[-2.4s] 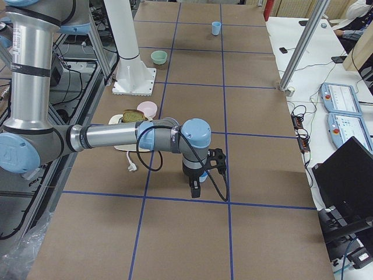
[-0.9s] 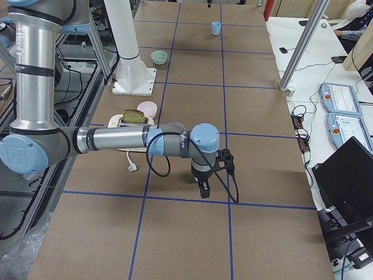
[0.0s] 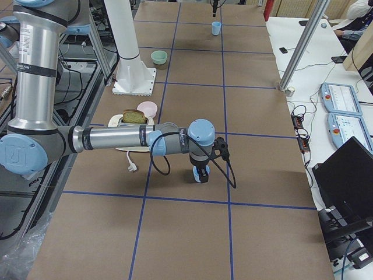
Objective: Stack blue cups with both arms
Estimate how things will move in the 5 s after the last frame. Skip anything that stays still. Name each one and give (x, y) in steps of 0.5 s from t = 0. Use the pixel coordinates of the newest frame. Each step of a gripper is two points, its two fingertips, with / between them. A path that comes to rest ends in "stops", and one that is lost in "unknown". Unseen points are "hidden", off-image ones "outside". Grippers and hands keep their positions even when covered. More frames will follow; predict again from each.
light blue cup: (216, 28) (216, 28) (216, 28) (216, 28) (216, 28) (218, 30) (215, 38) (209, 49) (203, 61) (199, 69) (197, 73)
robot's left gripper: (215, 13)/(214, 18) (218, 17)/(217, 22) (216, 21)/(215, 25) (216, 24)/(216, 26) (218, 24)/(218, 24) (219, 26)/(219, 26) (215, 40)/(215, 40) (209, 51)/(209, 51) (202, 59)/(202, 59) (197, 66)/(197, 66) (196, 68)/(196, 68)
robot's right gripper: (196, 160)/(202, 178) (194, 156)/(201, 174) (193, 155)/(200, 172) (192, 155)/(199, 172) (193, 156)/(200, 172) (196, 159)/(203, 175) (204, 164)/(211, 179) (205, 171)/(212, 185) (205, 173)/(211, 186) (205, 174)/(208, 182) (207, 174)/(207, 174)

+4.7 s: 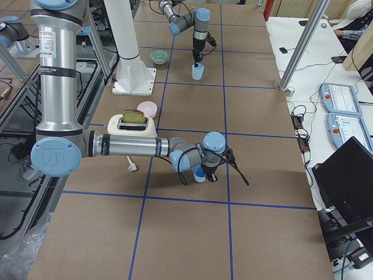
light blue cup: (200, 173) (203, 167) (206, 160) (211, 142) (211, 120) (210, 100) (205, 88) (200, 76) (195, 66) (194, 68) (194, 69)
light blue cup: (198, 72) (197, 74) (196, 77) stops
robot's left gripper: (196, 67)/(196, 68) (196, 69)/(196, 69) (195, 72)/(195, 72) (194, 72)/(195, 73) (194, 68)/(197, 72) (197, 56)/(200, 62) (201, 46)/(201, 52) (205, 39)/(203, 45) stops
robot's right gripper: (205, 173)/(208, 179) (208, 171)/(209, 171) (211, 164)/(212, 164) (216, 145)/(217, 146) (217, 123)/(218, 124) (214, 99)/(214, 100) (209, 79)/(209, 80) (200, 69)/(200, 69) (196, 68)/(196, 68) (195, 70)/(195, 70) (195, 71)/(195, 71)

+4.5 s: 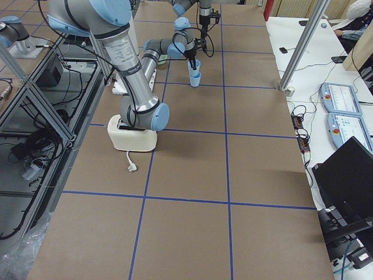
light blue cup: (194, 68) (194, 69) (194, 72) (195, 76) hidden hidden hidden hidden hidden (195, 76) (195, 76)
robot's left gripper: (205, 38)/(203, 44) (205, 38)/(203, 44) (205, 38)/(203, 44) (205, 38)/(203, 44) (206, 38)/(204, 44) (210, 31)/(207, 37) (219, 14)/(214, 20) (223, 3)/(219, 9) outside/(218, 3) outside outside
robot's right gripper: (195, 70)/(195, 70) (195, 71)/(195, 71) (195, 71)/(196, 71) (196, 69)/(196, 72) (199, 64)/(200, 74) (212, 68)/(214, 79) (220, 92)/(223, 104) (223, 118)/(228, 132) (227, 156)/(229, 175) (224, 182)/(224, 204) (220, 187)/(219, 209)

